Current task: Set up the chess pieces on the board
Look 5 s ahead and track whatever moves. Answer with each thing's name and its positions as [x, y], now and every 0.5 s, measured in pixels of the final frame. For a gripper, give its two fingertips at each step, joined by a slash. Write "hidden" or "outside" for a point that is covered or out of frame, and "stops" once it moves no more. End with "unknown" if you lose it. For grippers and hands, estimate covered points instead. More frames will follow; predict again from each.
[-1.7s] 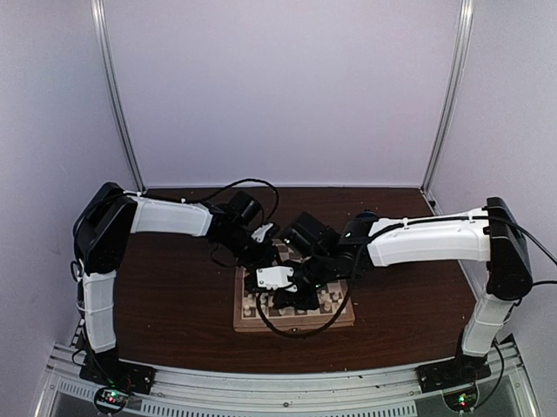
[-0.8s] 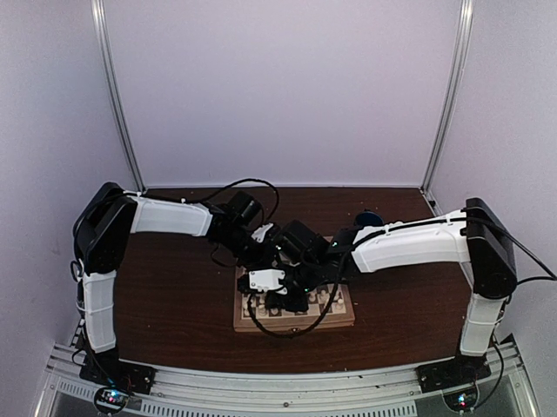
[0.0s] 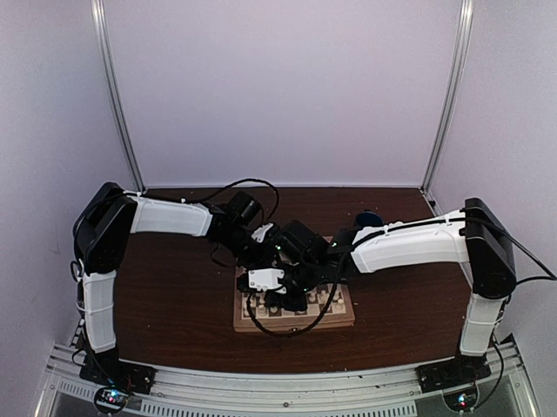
robot's right gripper: [266, 305]/[266, 302] [267, 306]/[266, 303] [268, 308]/[267, 304] [268, 308]/[267, 303] [267, 308]/[267, 304] [268, 310]/[267, 303] [269, 311]/[268, 303] [271, 307]/[270, 296] [310, 289]/[309, 277] [309, 305]/[308, 294] [303, 312]/[301, 301]

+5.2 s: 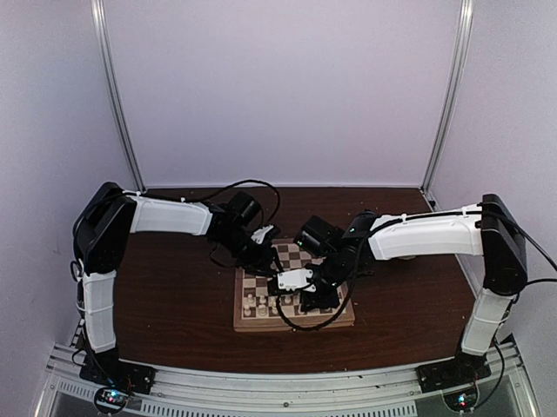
robot's right gripper: [303, 311]/[302, 305] [307, 305]/[307, 301] [314, 304]/[314, 301] [315, 308]/[314, 298] [321, 267]/[322, 258] [320, 261]/[322, 252] [318, 268]/[319, 256] [318, 277]/[314, 262] [314, 289]/[306, 275] [314, 287]/[310, 281] [315, 279]/[314, 275]

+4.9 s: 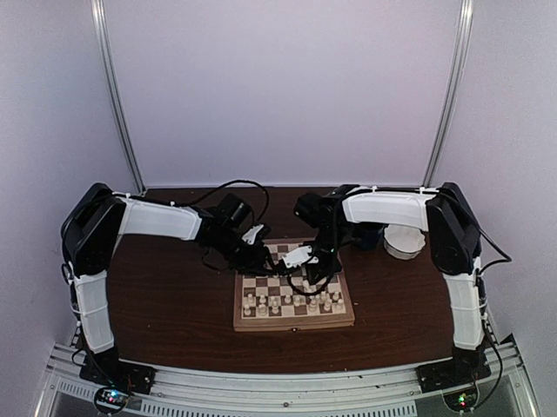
white chess king: [308, 288] [308, 288] [308, 288] [308, 288] [308, 288] [307, 289] [305, 290] [301, 289] [296, 287] stops
white chess queen: [272, 268] [274, 270] [275, 270] [274, 270] [274, 270] [274, 270] [272, 270] [267, 268] [257, 261] [243, 257] [228, 258]
robot's left gripper: [266, 274]/[276, 272] [263, 259]/[272, 258] [288, 257]/[297, 258] [296, 277]/[306, 278] [298, 280]/[310, 281] [301, 281]/[313, 282] [301, 284]/[311, 285] [286, 274]/[296, 277] [285, 262]/[295, 268] [287, 264]/[293, 274] [202, 240]/[217, 242]
robot's right gripper: [313, 283]/[312, 279] [316, 269]/[315, 261] [335, 246]/[336, 236] [349, 247]/[352, 235] [349, 247]/[352, 235] stops

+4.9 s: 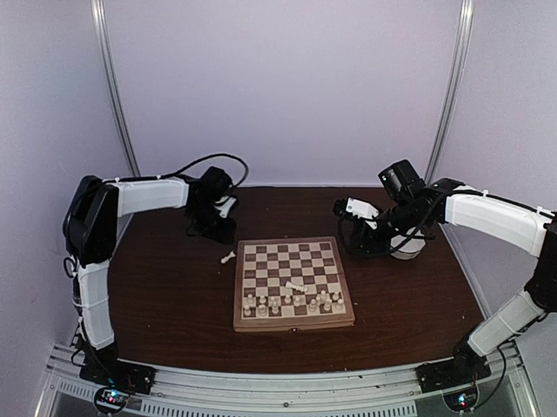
white chess queen: [228, 257] [224, 264] [225, 268] [227, 270] [230, 258] [244, 244] hidden hidden [266, 255] [279, 242] [285, 236]
robot's left gripper: [219, 239]/[233, 243] [213, 257]/[227, 256] [207, 264]/[226, 265] [219, 275]/[229, 279] [221, 275]/[224, 276] [236, 249]/[239, 249] [258, 254]/[261, 254] [264, 264]/[266, 264] [252, 254]/[263, 257] [268, 227]/[279, 231] [278, 221]/[287, 223]
robot's right gripper: [348, 252]/[351, 239] [347, 252]/[350, 239] [346, 255]/[349, 243] [345, 256]/[348, 243] [345, 259]/[347, 246] [310, 251]/[307, 232] [286, 258]/[279, 236] [279, 266]/[272, 250] [280, 259]/[279, 254] [287, 254]/[287, 250] [285, 249]/[285, 246]

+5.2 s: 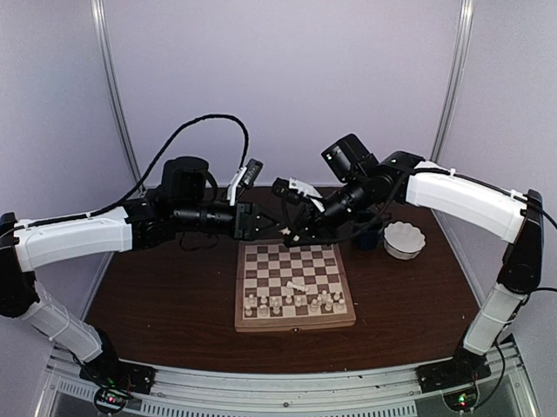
white chess queen: [288, 233] [284, 229] [294, 253] [300, 313] [300, 309] stops
robot's left gripper: [279, 223]/[286, 224] [285, 226]/[287, 227] [293, 249]/[296, 252] [302, 309]/[304, 313] [300, 303]/[302, 307] [302, 299]/[304, 303] [302, 304]/[304, 308] [302, 303]/[305, 308] [303, 294]/[309, 302] [291, 271]/[298, 281] [292, 286]/[299, 298]
robot's right gripper: [286, 244]/[286, 241] [287, 243]/[288, 237] [358, 242]/[361, 229] [372, 236]/[378, 224] stops

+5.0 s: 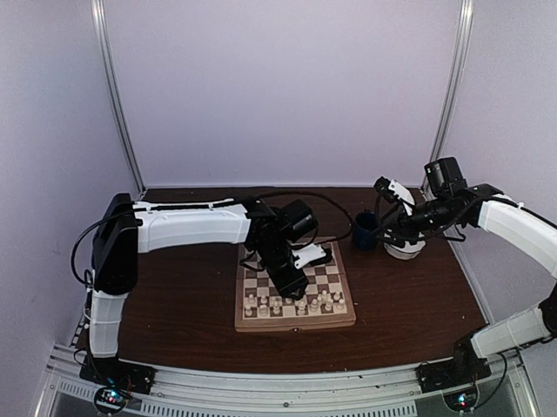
robot's left gripper: [293, 287]/[300, 299] [293, 291]/[298, 302] [295, 289]/[301, 299] [295, 279]/[301, 292] [247, 213]/[260, 222] [222, 213]/[236, 217] [222, 205]/[235, 208] stops
robot's right gripper: [372, 236]/[378, 223] [372, 237]/[378, 224] [372, 237]/[378, 224] [369, 241]/[374, 228] [336, 261]/[335, 245] [324, 293]/[317, 277] [324, 294]/[317, 279] [321, 298]/[314, 283] stops

